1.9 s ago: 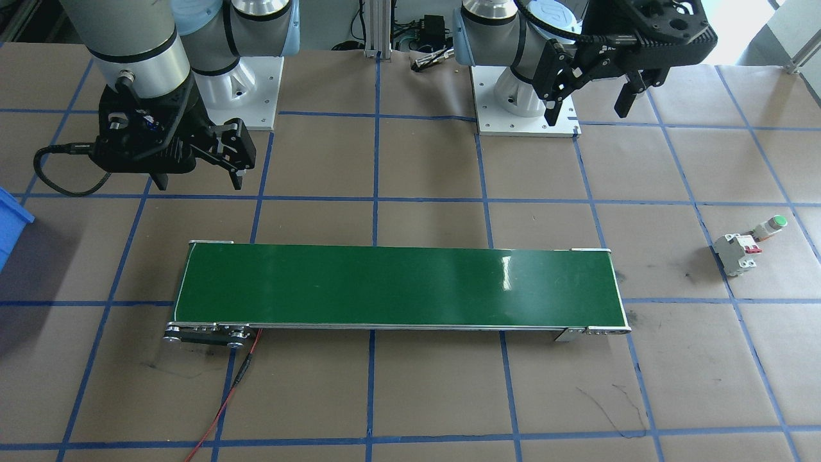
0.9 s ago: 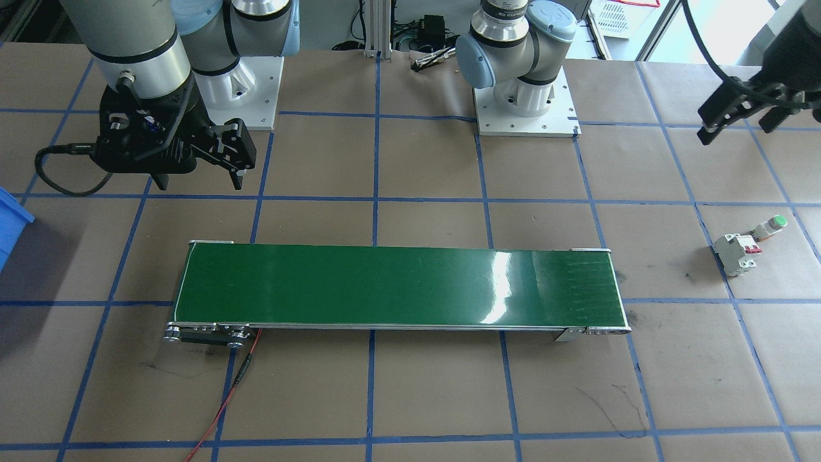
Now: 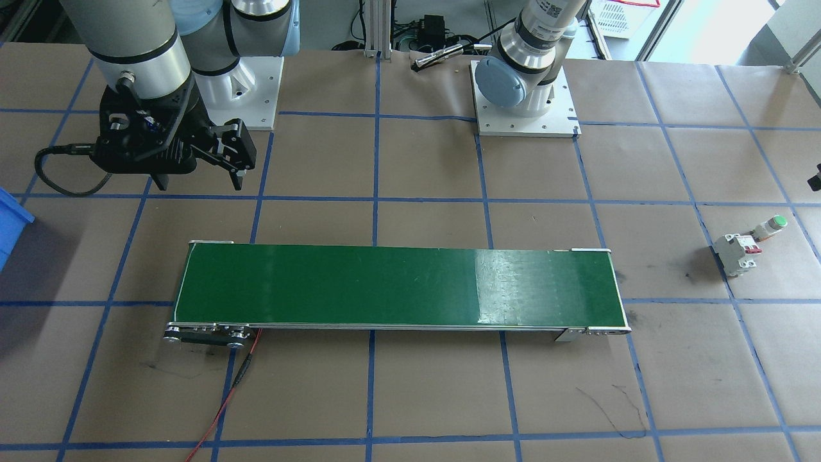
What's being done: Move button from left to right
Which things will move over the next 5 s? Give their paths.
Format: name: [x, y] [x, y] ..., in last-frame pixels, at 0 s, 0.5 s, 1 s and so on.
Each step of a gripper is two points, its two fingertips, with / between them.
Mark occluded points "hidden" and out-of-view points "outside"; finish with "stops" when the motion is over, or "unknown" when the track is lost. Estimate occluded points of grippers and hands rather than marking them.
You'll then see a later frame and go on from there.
green push button with white body: [768, 228] [768, 228] [768, 228] [768, 228] [768, 228] [768, 228] [768, 228] [768, 228] [768, 228] [779, 212] [768, 204]
robot's left gripper: outside/[817, 184] outside outside/[807, 219] outside/[802, 225] outside/[804, 229] outside/[787, 229] [797, 221]/[771, 226] [784, 224]/[777, 226] [783, 223]/[783, 223] [785, 208]/[785, 208] [800, 193]/[800, 193]

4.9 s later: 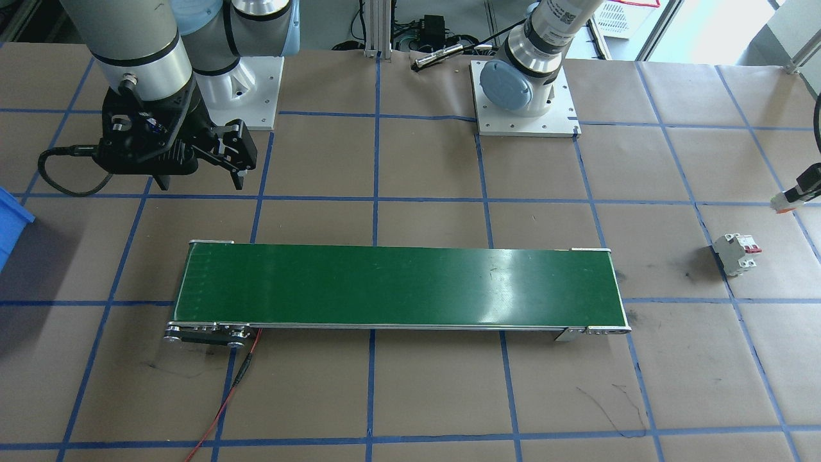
green push button with white body: [786, 200] [714, 216] [642, 232] [610, 249] [590, 266] [587, 273] [583, 280] [572, 283] [557, 283] [533, 283] [498, 283]
robot's left gripper: [799, 195]/[799, 195] [758, 203]/[758, 203] [649, 226]/[649, 226] [609, 249]/[609, 249] [599, 263]/[599, 263] [591, 280]/[591, 280] [590, 278]/[590, 281] [601, 252]/[603, 296] [604, 252]/[605, 296] [606, 252]/[605, 295] [616, 254]/[599, 293]
robot's right gripper: [239, 184]/[170, 184] [239, 184]/[170, 184] [239, 184]/[170, 184] [240, 184]/[172, 185] [241, 184]/[173, 184] [240, 184]/[172, 184] [240, 184]/[172, 184] [241, 186]/[173, 187] [241, 187]/[173, 187] [243, 192]/[175, 193] [259, 248]/[196, 250]

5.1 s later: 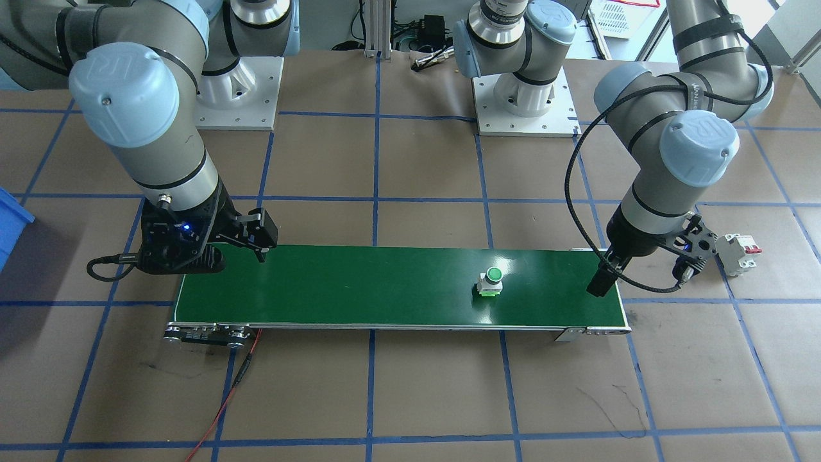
green push button with white body: [490, 282] [452, 282] [413, 281] [375, 281] [335, 281] [296, 281] [217, 276] [134, 271] hidden hidden hidden
robot's left gripper: [617, 256]/[595, 291] [633, 223]/[584, 245] [571, 188]/[503, 192] [511, 179]/[442, 174] stops
robot's right gripper: [263, 257]/[201, 259] [272, 262]/[215, 263] [281, 256]/[229, 254] [304, 256]/[255, 253] [329, 267]/[280, 265] [308, 285]/[289, 284] [264, 289]/[264, 289] [156, 285]/[156, 285] outside outside outside

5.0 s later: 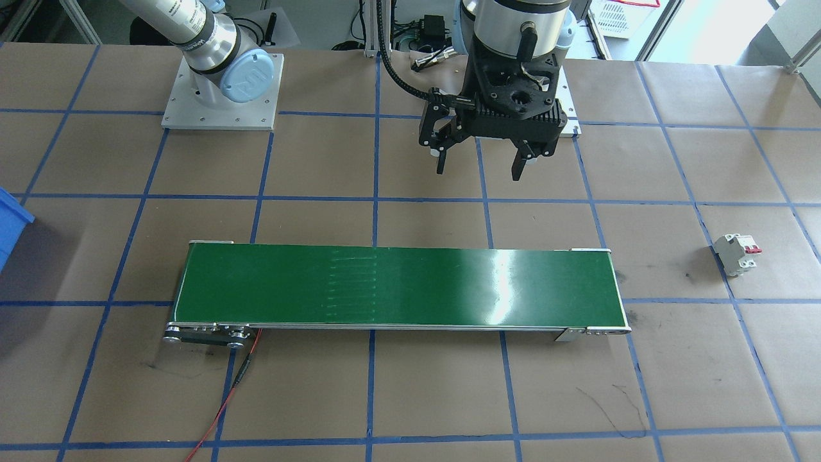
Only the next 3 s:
robot's left gripper: [512, 174]/[442, 168] [514, 174]/[444, 168] [537, 176]/[465, 172] [601, 169]/[530, 172] [596, 134]/[527, 136] [588, 113]/[521, 114] [590, 106]/[523, 106]
robot's right gripper: outside outside outside outside [90, 169]/[15, 183] [218, 155]/[148, 162] [234, 152]/[165, 159]

